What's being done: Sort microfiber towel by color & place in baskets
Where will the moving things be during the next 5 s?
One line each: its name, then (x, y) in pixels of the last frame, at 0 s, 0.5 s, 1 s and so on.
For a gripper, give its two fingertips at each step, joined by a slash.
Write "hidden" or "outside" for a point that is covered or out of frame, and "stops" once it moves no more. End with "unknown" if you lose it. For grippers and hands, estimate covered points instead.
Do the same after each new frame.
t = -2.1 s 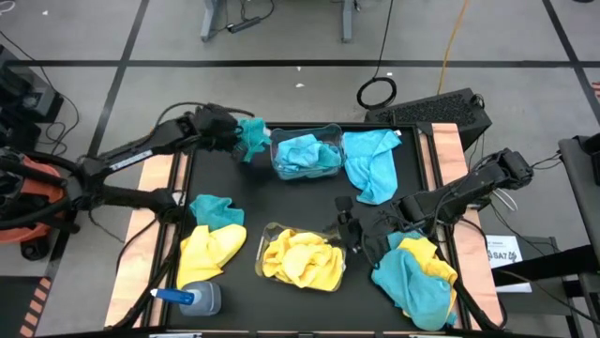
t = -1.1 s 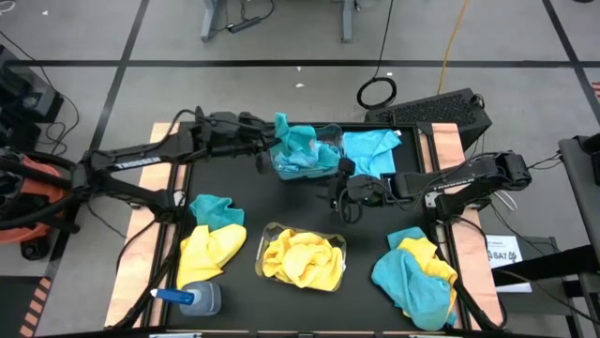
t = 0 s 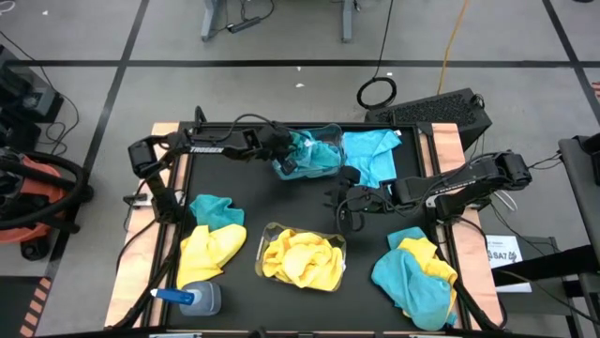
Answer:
light blue towel: (370, 163) (370, 163) (370, 163) (370, 163) (370, 163) (368, 163) (364, 165) (364, 164) (355, 139) (341, 126) (324, 136)
robot's left gripper: (290, 150)/(290, 150) (292, 147)/(295, 152) (298, 149)/(303, 161) (293, 145)/(298, 158) (289, 173)/(291, 189) (290, 194)/(290, 210) (289, 202)/(288, 219) (288, 205)/(288, 222) (289, 211)/(288, 228) (290, 219)/(288, 236) (289, 226)/(287, 243)
robot's right gripper: (322, 203)/(324, 195) (327, 200)/(329, 191) (342, 188)/(345, 180) (363, 174)/(370, 163) (366, 170)/(377, 159) (364, 171)/(376, 160) (362, 174)/(364, 171) (363, 161)/(363, 161) (363, 129)/(363, 129) (347, 112)/(347, 112) (326, 130)/(326, 130)

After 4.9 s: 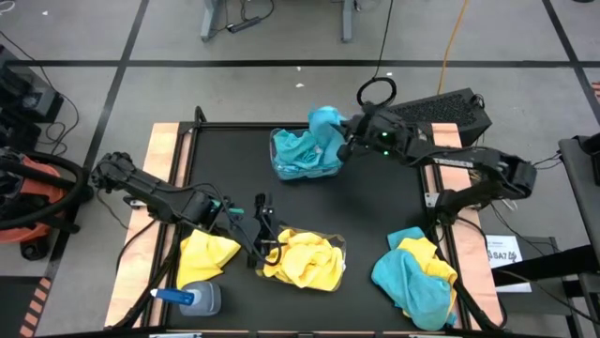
light blue towel: (326, 134) (316, 145) (316, 147) (316, 148) (318, 147) stops
robot's left gripper: (289, 225)/(287, 242) (289, 225)/(287, 243) (289, 225)/(288, 243) (289, 225)/(288, 243) (288, 225)/(286, 242) (288, 224)/(286, 242) (268, 220)/(268, 236) (233, 236)/(236, 250) (218, 248)/(224, 260) (212, 250)/(216, 258) (220, 254)/(220, 254)
robot's right gripper: (331, 123)/(331, 123) (315, 154)/(315, 153) (316, 160)/(316, 160) (315, 161)/(316, 159) (317, 162)/(321, 150) (316, 153)/(320, 144) (317, 154)/(320, 144) (324, 178)/(326, 161) (326, 188)/(326, 170) stops

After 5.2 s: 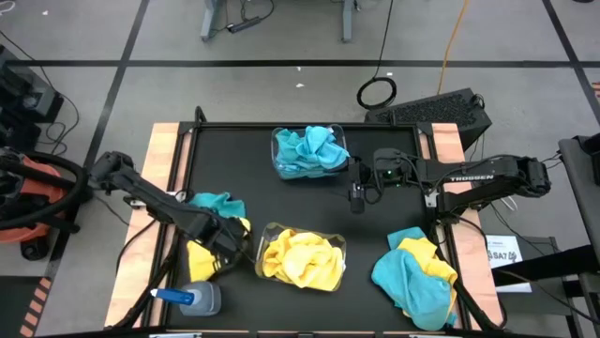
yellow towel: (215, 248) (240, 232) (259, 224) (278, 257) (285, 261) (286, 264) (286, 267) (285, 266) (285, 264) (288, 261) (290, 257)
teal towel: (217, 211) (225, 210) (230, 217) stops
robot's left gripper: (224, 245)/(224, 245) (234, 220)/(234, 220) (255, 217)/(255, 217) (271, 241)/(271, 241) (293, 251)/(293, 251) (307, 258)/(307, 258) (310, 258)/(310, 259) (312, 247)/(309, 257) (308, 235)/(304, 249) (294, 255)/(287, 270) (296, 275)/(288, 289)
robot's right gripper: (326, 190)/(326, 173) (327, 195)/(327, 177) (328, 196)/(327, 179) (329, 198)/(328, 181) (331, 212)/(328, 195) (336, 239)/(330, 221) (325, 257)/(319, 240) (318, 261)/(312, 244) (312, 262)/(307, 248) (310, 257)/(310, 254) (313, 253)/(313, 252)

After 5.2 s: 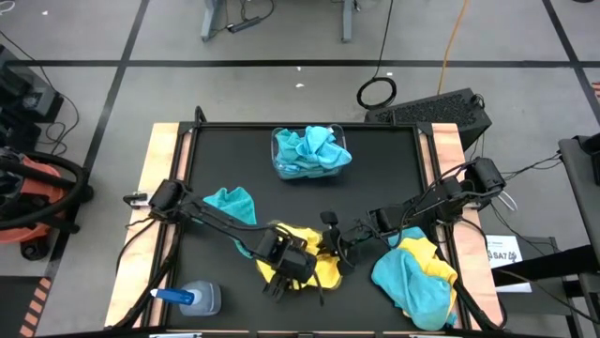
yellow towel: (292, 255) (294, 255) (296, 256) (298, 259) (299, 263) stops
clear container of yellow towels: (300, 255) (301, 254) (302, 255) (303, 259) (303, 264) stops
robot's left gripper: (297, 269)/(291, 282) (302, 260)/(296, 273) (304, 253)/(299, 266) (302, 257)/(298, 270) (299, 265)/(295, 278) (300, 266)/(296, 280) (290, 242)/(287, 257) (271, 212)/(270, 227) (252, 196)/(253, 210) (227, 200)/(232, 214) (226, 205)/(234, 223)
robot's right gripper: (314, 253)/(313, 252) (315, 256)/(315, 254) (316, 257)/(315, 256) (319, 259)/(317, 253) (324, 260)/(319, 248) (339, 262)/(333, 249) stops

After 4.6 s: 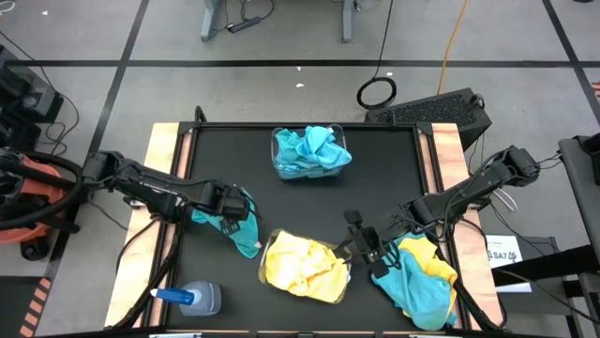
light blue towel: (322, 147) (322, 147) (322, 147) (322, 147) (322, 147) (322, 149) (322, 152) (319, 154) (317, 154) (314, 156) (312, 157)
teal towel: (232, 218) (234, 220) (241, 214) (267, 170) (281, 114) (302, 121) (308, 138) (306, 145) (305, 146) stops
robot's left gripper: (226, 200)/(232, 216) (226, 207)/(233, 224) (241, 215)/(242, 217) (259, 172)/(260, 173) (272, 108)/(273, 109) (298, 121)/(299, 122) (319, 142)/(319, 143) (310, 150)/(311, 152) (309, 151)/(310, 154) (306, 142)/(311, 152) (293, 147)/(298, 158)
robot's right gripper: (342, 263)/(336, 251) (342, 263)/(336, 250) (342, 263)/(336, 250) (344, 260)/(339, 248) (345, 259)/(342, 246) (345, 259)/(341, 246) (344, 257)/(340, 245) (337, 237)/(337, 224) (333, 191)/(337, 180) (325, 167)/(329, 156) (311, 153)/(316, 143)

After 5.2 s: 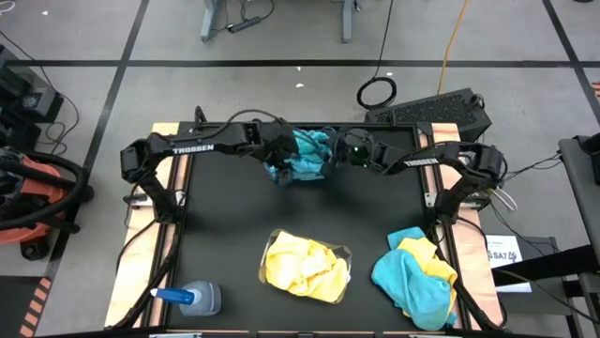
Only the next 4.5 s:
turquoise towel: (413, 287) (413, 287) (413, 287) (413, 287) (413, 287) (413, 287) (413, 287) (411, 286) (408, 285) (389, 266)
robot's left gripper: (290, 157)/(294, 169) (295, 193)/(295, 207) (299, 210)/(298, 226) (308, 225)/(306, 241) (308, 234)/(306, 251) (307, 235)/(305, 252) (309, 234)/(306, 250) (310, 229)/(308, 245) stops
robot's right gripper: (313, 150)/(318, 142) (314, 152)/(317, 146) (323, 152)/(327, 141) (346, 183)/(347, 169) (366, 228)/(361, 214) (387, 263)/(381, 249) (404, 296)/(398, 282) (420, 305)/(416, 290) (417, 297)/(417, 296) (399, 280)/(399, 280)

